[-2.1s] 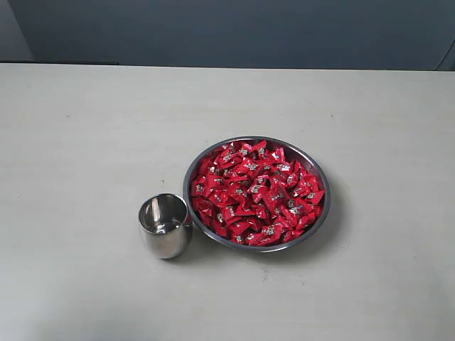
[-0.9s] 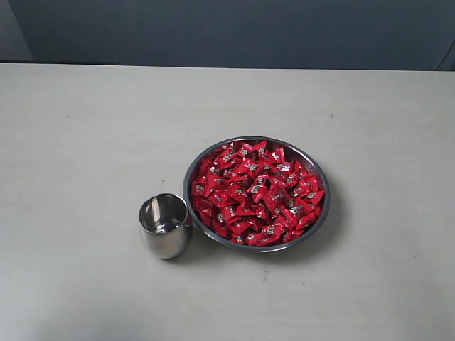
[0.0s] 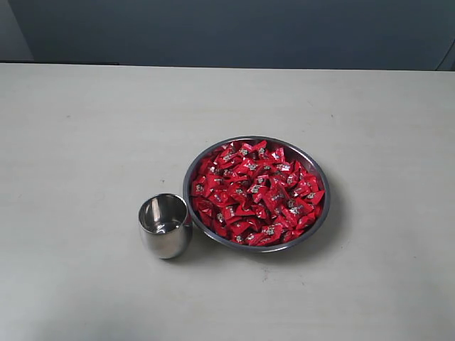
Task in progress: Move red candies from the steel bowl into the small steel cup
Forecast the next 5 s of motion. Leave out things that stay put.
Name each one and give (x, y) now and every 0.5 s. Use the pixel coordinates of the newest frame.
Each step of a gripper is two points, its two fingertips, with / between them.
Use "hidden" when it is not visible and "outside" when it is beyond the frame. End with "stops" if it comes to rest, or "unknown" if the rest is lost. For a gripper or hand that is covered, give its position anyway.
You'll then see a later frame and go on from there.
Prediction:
robot's right gripper: outside outside (410, 68)/(410, 68) (322, 143)/(322, 143) (265, 151)/(266, 151) (249, 193)/(266, 181) (241, 189)/(259, 177) (252, 202)/(269, 189) (252, 198)/(261, 192) (253, 183)/(262, 176) (222, 156)/(231, 150)

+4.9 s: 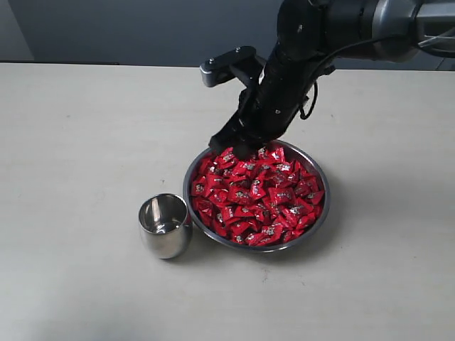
robot's right gripper: (239, 159)/(249, 152) (140, 180)/(149, 170) (160, 210)/(167, 198) (156, 217)/(169, 198) (169, 196)/(170, 195) (217, 121)/(217, 121) (284, 165)/(284, 165) (286, 183)/(286, 183) (279, 184)/(279, 184) (281, 192)/(281, 192) (273, 187)/(273, 187)

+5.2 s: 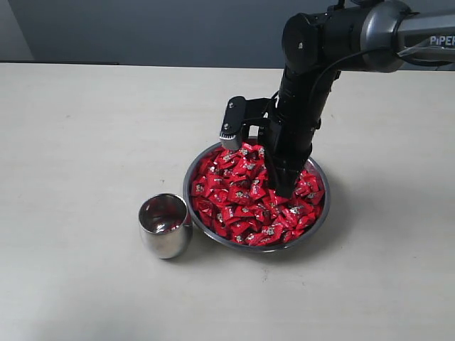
red wrapped candy: (281, 195) (281, 195) (281, 195) (282, 197) hidden hidden hidden hidden hidden (185, 126) (149, 188)
robot's right gripper: (274, 188)/(274, 188) (283, 194)/(284, 186) (281, 198)/(283, 181) (282, 207)/(283, 190) (291, 211)/(291, 190) (290, 217)/(291, 196) (292, 212)/(292, 204) (291, 190)/(292, 181) (254, 161)/(257, 154) (187, 136)/(190, 127) (154, 196)/(156, 186)

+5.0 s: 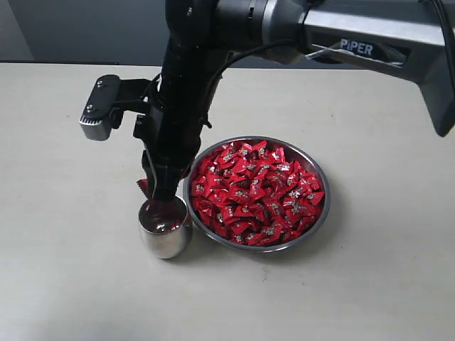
red wrapped candy: (149, 188) hidden hidden hidden (156, 224) stops
robot's right gripper: (154, 196)/(156, 186) (158, 209)/(159, 199) (160, 212)/(163, 191) (152, 139)/(152, 139) (238, 91)/(238, 91) (276, 126)/(276, 126) (262, 170)/(262, 170) (269, 174)/(269, 174) (251, 179)/(260, 174) (248, 192)/(266, 184) (248, 192)/(266, 185)

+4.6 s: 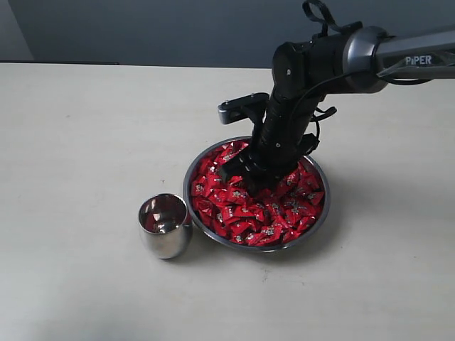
red wrapped candy: (257, 191) (256, 192) hidden hidden hidden hidden (247, 156) (217, 115) (156, 205) (157, 209) (159, 216)
robot's right gripper: (249, 195)/(267, 187) (245, 191)/(264, 184) (240, 193)/(259, 188) (244, 194)/(254, 191) (248, 194)/(257, 191) (251, 164)/(260, 160) (258, 166)/(267, 161) (210, 117)/(219, 113) (160, 205)/(162, 195) (159, 211)/(162, 200) (159, 211)/(162, 200)

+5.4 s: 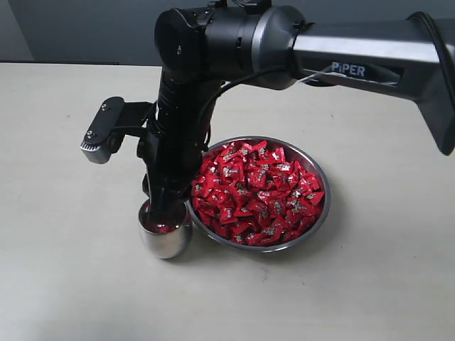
robot's right gripper: (158, 218)/(164, 194) (175, 181)/(175, 181) (231, 118)/(232, 118) (281, 149)/(281, 149) (276, 163)/(276, 163) (278, 166)/(278, 166) (270, 180)/(285, 170) (269, 175)/(282, 166) (269, 184)/(282, 176) (274, 185)/(286, 177) (280, 180)/(288, 174)

